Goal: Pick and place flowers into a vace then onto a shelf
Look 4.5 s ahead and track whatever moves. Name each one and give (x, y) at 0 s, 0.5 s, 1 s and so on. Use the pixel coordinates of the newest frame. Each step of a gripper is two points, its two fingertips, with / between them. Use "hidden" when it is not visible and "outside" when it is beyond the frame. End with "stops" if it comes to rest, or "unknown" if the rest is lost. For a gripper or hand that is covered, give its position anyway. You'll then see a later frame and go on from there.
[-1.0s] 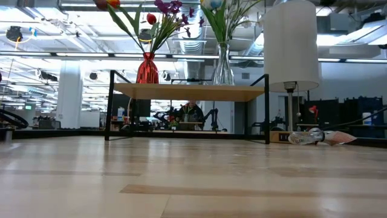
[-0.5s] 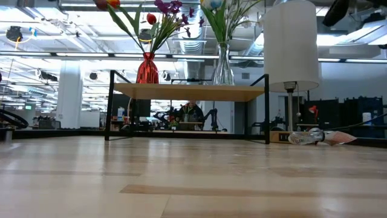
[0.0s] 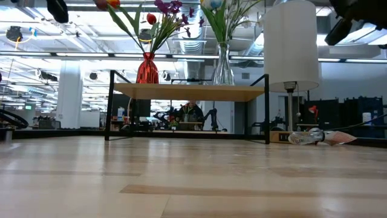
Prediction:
robot's left gripper: outside outside outside (94, 10)/(94, 10) (99, 37)/(99, 37) (101, 50)/(101, 50) stops
robot's right gripper: outside outside outside (312, 15)/(312, 15) (307, 36)/(307, 36) (306, 51)/(306, 51) stops

